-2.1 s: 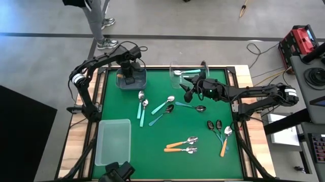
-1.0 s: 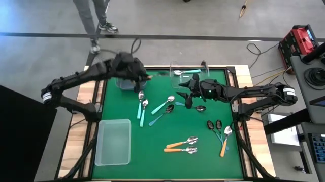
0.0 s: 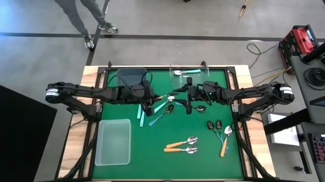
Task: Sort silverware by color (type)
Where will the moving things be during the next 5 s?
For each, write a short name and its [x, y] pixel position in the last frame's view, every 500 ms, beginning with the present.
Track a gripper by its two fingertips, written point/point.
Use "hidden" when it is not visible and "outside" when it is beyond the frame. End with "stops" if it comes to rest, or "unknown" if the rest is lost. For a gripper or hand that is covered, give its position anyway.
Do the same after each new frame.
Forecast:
orange-handled spoon: [164, 96] [164, 96] [168, 91] [173, 87] [174, 86] [174, 85] [172, 85] [169, 86] [159, 83] [136, 75] [126, 76]
robot's left gripper: [161, 98]/[161, 98] [162, 98]/[162, 99] [159, 88]/[161, 94] [163, 83]/[166, 91] [167, 81]/[171, 89] [168, 83]/[171, 87] [169, 85]/[170, 86] [170, 86]/[170, 86] [161, 84]/[161, 85] [138, 74]/[138, 75] [129, 76]/[129, 77]
robot's right gripper: [172, 98]/[172, 91] [172, 94]/[172, 93] [174, 89]/[174, 89] [176, 84]/[176, 84] [176, 84]/[176, 84] [176, 84]/[176, 84] [176, 84]/[176, 84] [176, 84]/[177, 83] [176, 86]/[179, 81] stops

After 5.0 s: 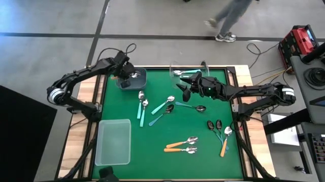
orange-handled spoon: [126, 76] [128, 77] [131, 78] [132, 78] [132, 78] [132, 78] [132, 78] [132, 78] [132, 78] [133, 81] [134, 82]
robot's left gripper: [129, 76]/[129, 77] [131, 77]/[131, 78] [135, 79]/[135, 79] [135, 78]/[135, 79] [135, 78]/[135, 79] [134, 78]/[135, 79] [134, 78]/[134, 79] [134, 78]/[134, 79] [134, 78]/[134, 79] [134, 78]/[134, 79] [132, 76]/[133, 78]

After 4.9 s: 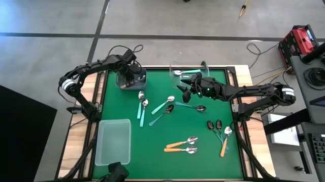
robot's left gripper: [133, 77]/[133, 78] [134, 77]/[134, 79] [135, 79]/[135, 80] [134, 76]/[136, 79] [143, 72]/[144, 75] [141, 72]/[143, 75] [140, 69]/[141, 73] stops
robot's right gripper: [177, 86]/[180, 81] [177, 84]/[181, 79] [178, 77]/[182, 72] [179, 75]/[183, 70] [175, 81]/[179, 76] [174, 88]/[177, 83] [174, 99]/[176, 93] [178, 103]/[180, 98] [187, 107]/[188, 101] [190, 110]/[191, 104] [190, 111]/[191, 106]

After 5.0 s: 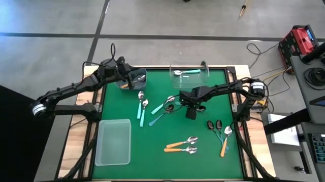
blue-handled dark spoon: [191, 107] [190, 108] [189, 104] hidden hidden [176, 89] stops
robot's left gripper: [140, 69]/[141, 72] [140, 69]/[141, 72] [140, 69]/[142, 72] [144, 75]/[145, 78] [149, 83]/[149, 87] [156, 80]/[157, 87] [162, 86]/[163, 92] [165, 88]/[166, 93] [167, 90]/[168, 93] stops
robot's right gripper: [190, 111]/[191, 106] [189, 108]/[189, 108] [187, 105]/[187, 105] [178, 96]/[178, 96] [170, 94]/[170, 93] [170, 91]/[170, 90] [172, 88]/[172, 88] [172, 88]/[172, 88] [172, 88]/[172, 88] [172, 89]/[172, 89] [172, 91]/[172, 88]

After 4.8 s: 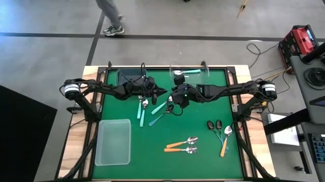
blue-handled dark spoon: [175, 88] [175, 90] [172, 84] [163, 77] [158, 77] [158, 80] [159, 81] [160, 82] [160, 88] [159, 98] [158, 107]
robot's left gripper: [167, 92]/[167, 92] [168, 92]/[168, 92] [166, 88]/[166, 88] [153, 80]/[153, 80] [151, 83]/[151, 83] [154, 84]/[154, 84] [154, 85]/[154, 85] [155, 84]/[155, 87] [155, 83]/[155, 91] [161, 84]/[160, 92] [164, 85]/[164, 92]
robot's right gripper: [172, 89]/[172, 89] [172, 91]/[172, 86] [173, 82]/[174, 77] [179, 86]/[180, 81] [167, 85]/[168, 81] [155, 87]/[157, 80] [152, 83]/[152, 82] [153, 84]/[153, 84] [154, 86]/[154, 86] [157, 90]/[157, 90] [158, 91]/[158, 91]

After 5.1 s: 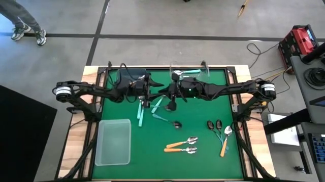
blue-handled dark spoon: [159, 107] [161, 103] [163, 101] stops
blue-handled dark spoon: [168, 121] [168, 122] [168, 123] [168, 123] [168, 123] [168, 123] [169, 123] [168, 122] [147, 125] [122, 132] [113, 138]
robot's left gripper: [164, 86]/[163, 93] [163, 98]/[163, 105] [162, 101]/[161, 107] [166, 116]/[164, 122] [168, 120]/[166, 125] [168, 121]/[167, 125] [169, 123]/[169, 123] [170, 121]/[170, 121] [146, 128]/[146, 128] [120, 132]/[120, 132] [112, 139]/[112, 139]
robot's right gripper: [159, 92]/[159, 91] [165, 93]/[165, 93] [176, 93]/[176, 93] [179, 94]/[179, 94] [180, 98]/[180, 98] [181, 102]/[182, 101] [181, 101]/[181, 101] [177, 98]/[177, 98] [178, 93]/[178, 93] [176, 90]/[176, 90] [176, 90]/[176, 90]

